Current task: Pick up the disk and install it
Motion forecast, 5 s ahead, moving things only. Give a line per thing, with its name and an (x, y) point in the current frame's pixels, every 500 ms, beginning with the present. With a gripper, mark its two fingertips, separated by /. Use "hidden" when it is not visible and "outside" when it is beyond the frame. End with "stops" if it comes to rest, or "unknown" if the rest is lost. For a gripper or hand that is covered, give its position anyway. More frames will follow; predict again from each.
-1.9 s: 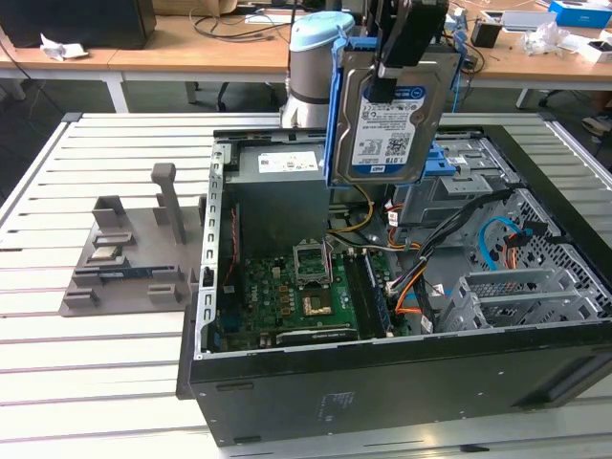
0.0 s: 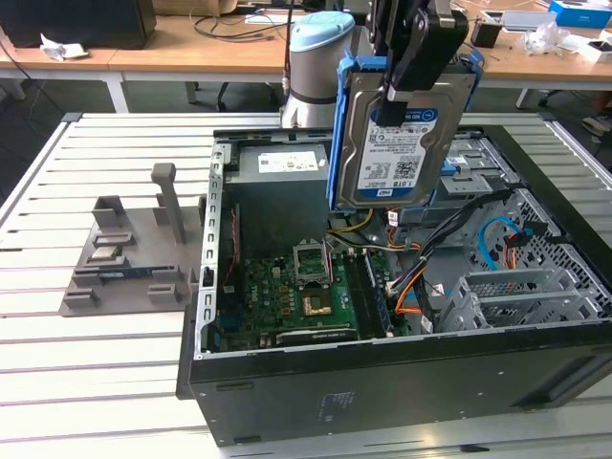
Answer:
hard disk in blue caddy: (400, 135) (403, 142) (407, 149) (411, 156) (415, 165) (419, 172) (423, 181) (426, 189) (430, 200) (433, 211) (437, 223)
gripper: (385, 110)/(393, 127) (387, 115)/(395, 133) (391, 124)/(399, 142) (393, 130)/(401, 149) (396, 138)/(405, 158) (399, 145)/(408, 166) (402, 154)/(412, 176) (406, 162)/(416, 185) (410, 173)/(421, 197) (415, 184)/(426, 210) (419, 194)/(430, 221)

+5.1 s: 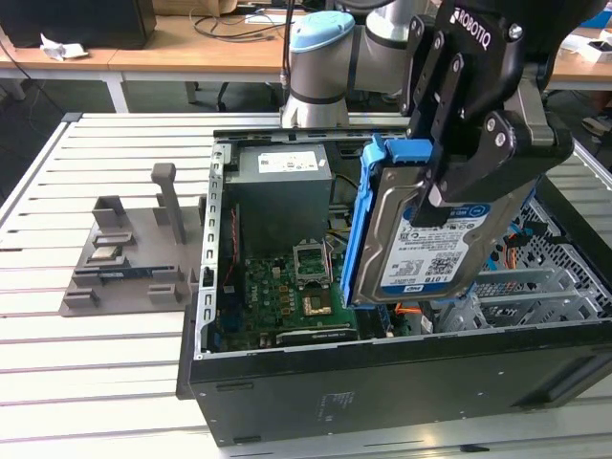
hard disk in blue caddy: (438, 226) (449, 226) (462, 226) (485, 225) (503, 224) (520, 224) (538, 223) (555, 223) (573, 223) (591, 223) (598, 224)
gripper: (419, 195)/(431, 223) (421, 196)/(433, 223) (441, 195)/(455, 223) (469, 195)/(484, 222) (483, 194)/(499, 221) (501, 194)/(519, 221) (522, 193)/(540, 220) (549, 193)/(569, 219) (567, 192)/(588, 219) (582, 192)/(604, 218) (600, 192)/outside

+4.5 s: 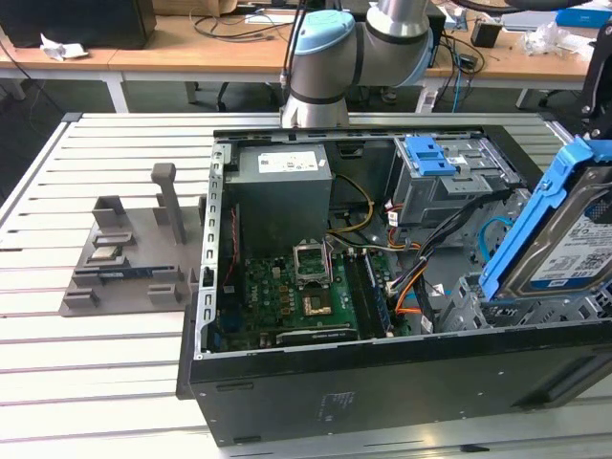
hard disk in blue caddy: (591, 223) (598, 224) (605, 225) (606, 229) (594, 221) (583, 218) (572, 219) (565, 226) (557, 233) (552, 239) (546, 245)
gripper: (582, 192)/(604, 218) (600, 192)/outside (604, 195)/outside (599, 201)/outside (588, 196)/(608, 221) (572, 191)/(591, 214) (558, 191)/(576, 214) (553, 196)/(570, 218) (544, 208)/(560, 230) (541, 214)/(556, 236) (537, 219)/(552, 241)

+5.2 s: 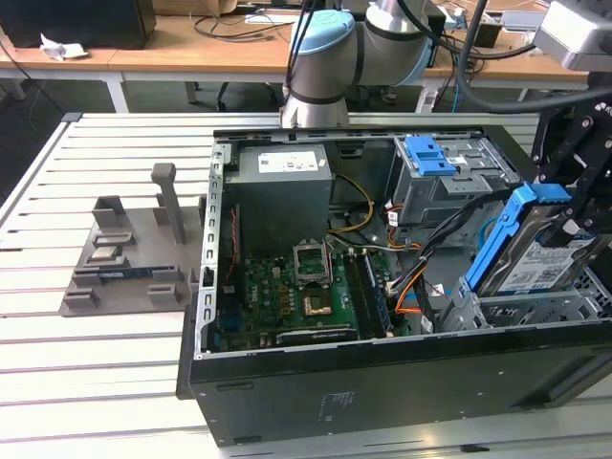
hard disk in blue caddy: (543, 248) (540, 251) (537, 255) (534, 259) (519, 281) (505, 303) (499, 312) stops
gripper: (536, 220)/(551, 242) (534, 223)/(549, 245) (531, 228)/(545, 249) (529, 231)/(543, 252) (528, 231)/(542, 253) (526, 228)/(544, 256) (527, 230)/(543, 255) (532, 240)/(536, 246) (534, 243)/(534, 243) (534, 243)/(534, 244) (552, 237)/(552, 237)

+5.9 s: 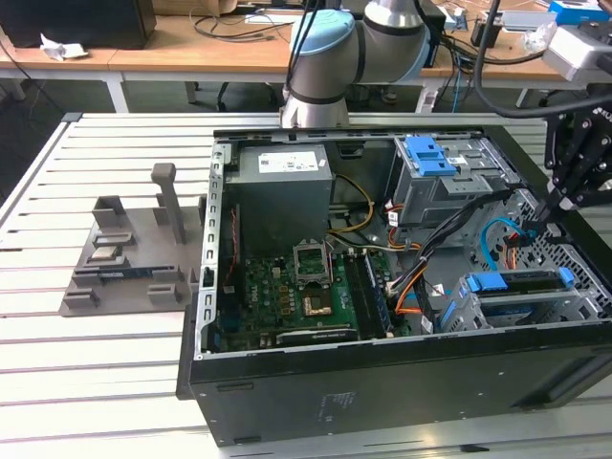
gripper: (549, 218)/(549, 219) (547, 222)/(547, 222) (541, 219)/(541, 219) (540, 217)/(540, 218) (536, 213)/(543, 223) (533, 210)/(545, 227) (530, 217)/(542, 234) (529, 219)/(541, 236) (532, 224)/(537, 232) (533, 226)/(536, 231) (535, 232)/(539, 236)

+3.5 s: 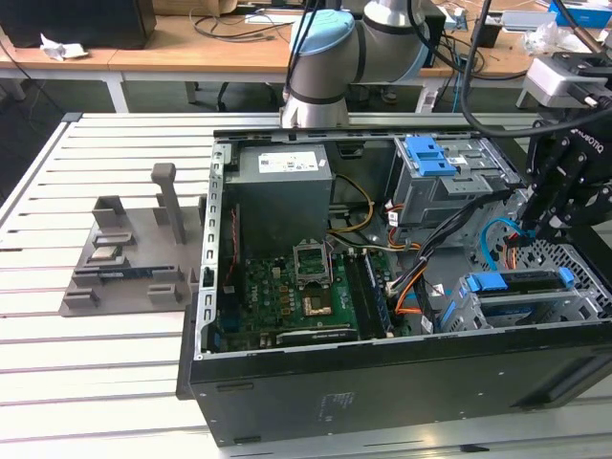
black power connector with orange wires: (517, 240) (518, 241) (518, 242) (519, 242) (522, 245) (529, 252) (536, 258) (541, 263) stops
gripper: (529, 219)/(541, 236) (532, 224)/(537, 232) (533, 226)/(536, 231) (535, 232)/(539, 236) (542, 245)/(545, 250) (545, 256)/(549, 262) (544, 261)/(548, 267) stops

